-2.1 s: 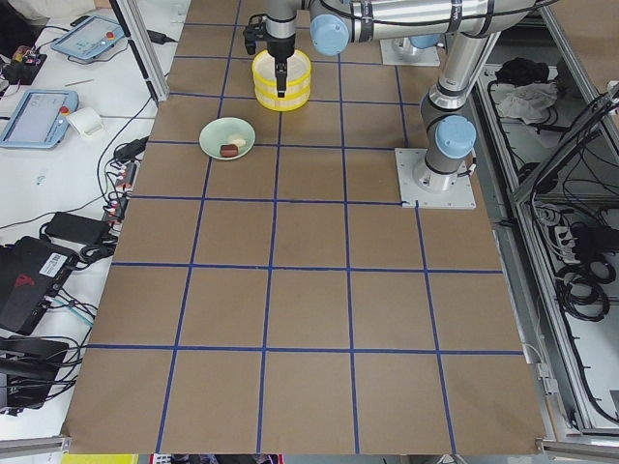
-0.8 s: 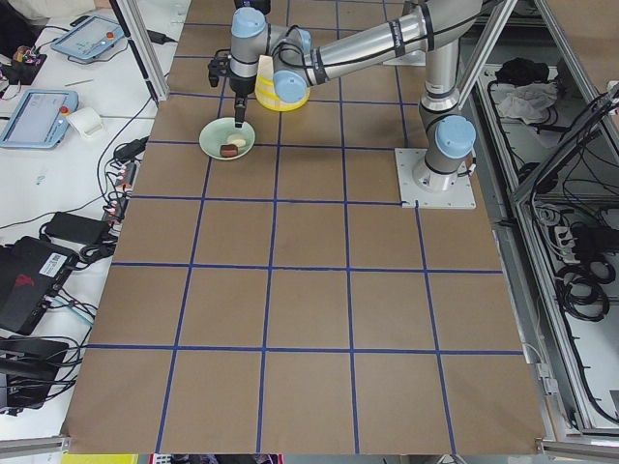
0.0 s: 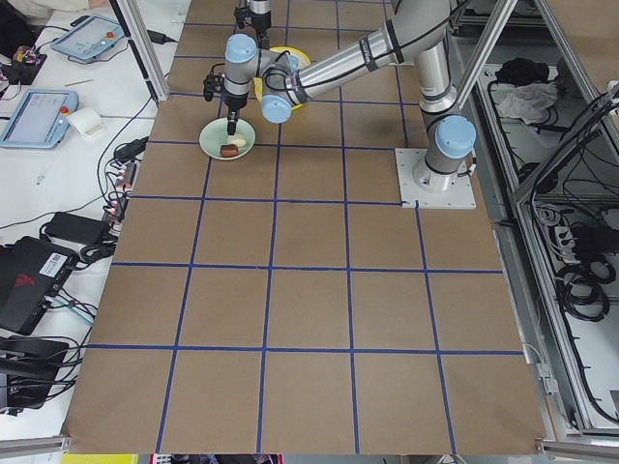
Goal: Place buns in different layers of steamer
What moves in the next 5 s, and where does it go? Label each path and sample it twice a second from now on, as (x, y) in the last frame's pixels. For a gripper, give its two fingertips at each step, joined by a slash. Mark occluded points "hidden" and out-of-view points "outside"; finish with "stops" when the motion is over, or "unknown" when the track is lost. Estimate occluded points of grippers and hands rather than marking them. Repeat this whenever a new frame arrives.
white bun: (237, 141) (237, 141) (237, 141) (237, 141) (237, 141) (237, 141) (239, 134) (245, 113) (252, 91) (259, 81) (268, 84)
yellow steamer layer: (281, 72) (281, 72) (281, 72) (280, 71) (277, 69) (280, 43) (283, 21) (285, 13) (286, 5) stops
robot's left gripper: (231, 135)/(233, 119) (235, 140)/(237, 125) (237, 141)/(236, 126) (238, 145)/(236, 130) (240, 146)/(237, 131) (241, 147)/(237, 131) (239, 143)/(238, 137) (237, 133)/(236, 130) (247, 94)/(246, 92) (265, 74)/(265, 73) (274, 79)/(274, 77)
robot's right gripper: (265, 62)/(262, 50) (266, 63)/(263, 54) (266, 61)/(264, 56) (267, 59)/(266, 57) (271, 55)/(270, 54) (275, 36)/(275, 35) outside outside stops

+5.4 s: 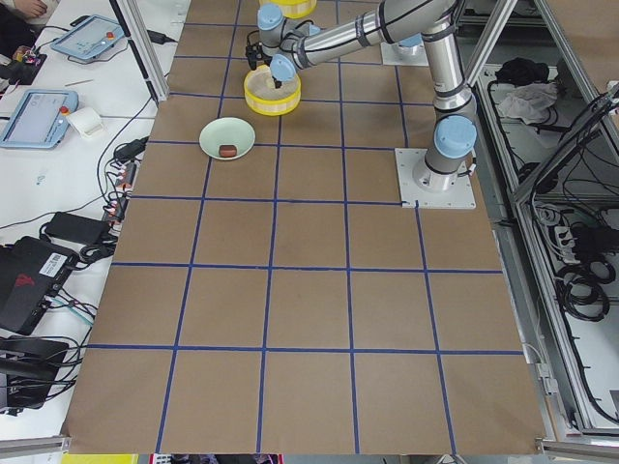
brown bun: (228, 151) (228, 151) (228, 151) (228, 151) (228, 151) (228, 151) (228, 151) (228, 150) (229, 146) (231, 141) (234, 136)
yellow steamer layer: (288, 2) (287, 3) (280, 17) (271, 37) (266, 51) (267, 59) (267, 66) (268, 72) stops
robot's left gripper: (277, 87)/(275, 77) (274, 81)/(270, 62) (256, 99)/(255, 79) (241, 124)/(244, 106) (235, 147)/(237, 131) (231, 155)/(233, 138) (226, 156)/(228, 142) (227, 154)/(228, 148) (229, 145)/(229, 143) (234, 135)/(234, 133) (235, 134)/(235, 132)
robot's right gripper: outside outside outside (272, 15)/(272, 14) (270, 42)/(270, 41) (272, 52)/(272, 51) (272, 54)/(273, 53) (273, 57)/(273, 56) stops

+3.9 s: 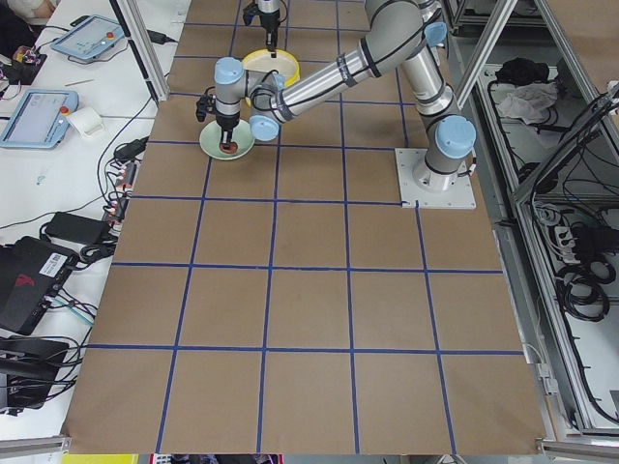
brown bun: (228, 147) (231, 142) (233, 138) (236, 133) (245, 109) (254, 83) (263, 72) (271, 74) (277, 75) stops
robot's left gripper: (227, 148)/(227, 146) (233, 137)/(233, 135) (234, 134)/(235, 132) (235, 134)/(235, 132) (236, 126)/(236, 124) (248, 90)/(248, 89) (268, 64)/(267, 62) (275, 69)/(274, 66) (277, 74)/(275, 57) (271, 74)/(269, 55) (262, 95)/(262, 76)
robot's right gripper: (274, 59)/(274, 57) (275, 59)/(275, 58) (275, 59)/(275, 58) (274, 61)/(276, 55) (269, 48)/(272, 37) (279, 3)/outside outside stops

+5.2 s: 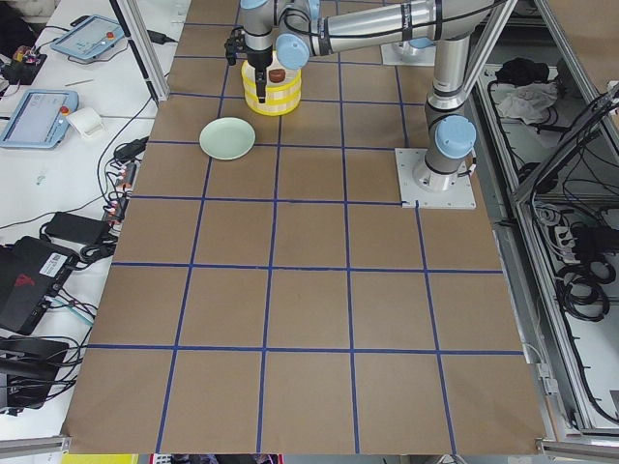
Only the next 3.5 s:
robot's left gripper: (262, 102)/(262, 84) (279, 98)/(278, 79) (295, 85)/(293, 66) stops

